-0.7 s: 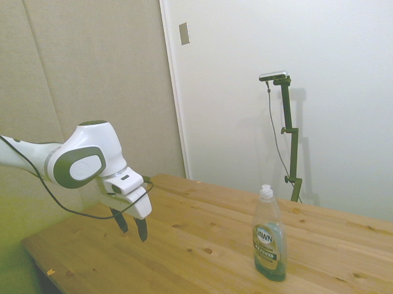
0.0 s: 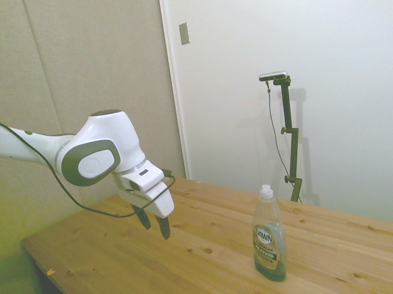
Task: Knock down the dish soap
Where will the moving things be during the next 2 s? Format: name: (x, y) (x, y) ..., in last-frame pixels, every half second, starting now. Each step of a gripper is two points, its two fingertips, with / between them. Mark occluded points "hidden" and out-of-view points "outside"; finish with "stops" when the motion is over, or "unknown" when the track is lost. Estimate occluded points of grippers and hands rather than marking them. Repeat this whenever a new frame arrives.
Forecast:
Dawn dish soap bottle: (269, 239) (269, 239) (269, 239) (269, 239) (281, 232)
gripper: (166, 235)/(148, 225) (210, 227)/(199, 220) (236, 234)/(232, 232) (252, 239)/(252, 239) (269, 222)/(269, 222)

